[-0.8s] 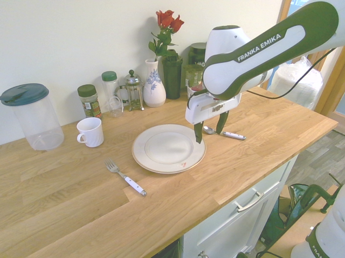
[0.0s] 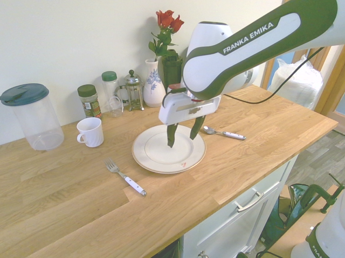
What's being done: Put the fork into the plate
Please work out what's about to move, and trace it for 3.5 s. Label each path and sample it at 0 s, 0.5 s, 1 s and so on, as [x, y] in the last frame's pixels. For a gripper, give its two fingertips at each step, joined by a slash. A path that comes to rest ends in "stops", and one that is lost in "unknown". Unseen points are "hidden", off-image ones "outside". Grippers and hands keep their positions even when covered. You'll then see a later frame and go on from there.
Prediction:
fork with white handle: [125, 177] [125, 177] [125, 177] [125, 177] [126, 177] [126, 174] [132, 139] [158, 138]
robot gripper: [171, 147]/[192, 139] [130, 177]/[155, 165] [118, 190]/[142, 174] [126, 194]/[141, 182] [133, 190]/[138, 185] [133, 187]/[137, 182] [141, 152]/[146, 148] [165, 149]/[170, 145]

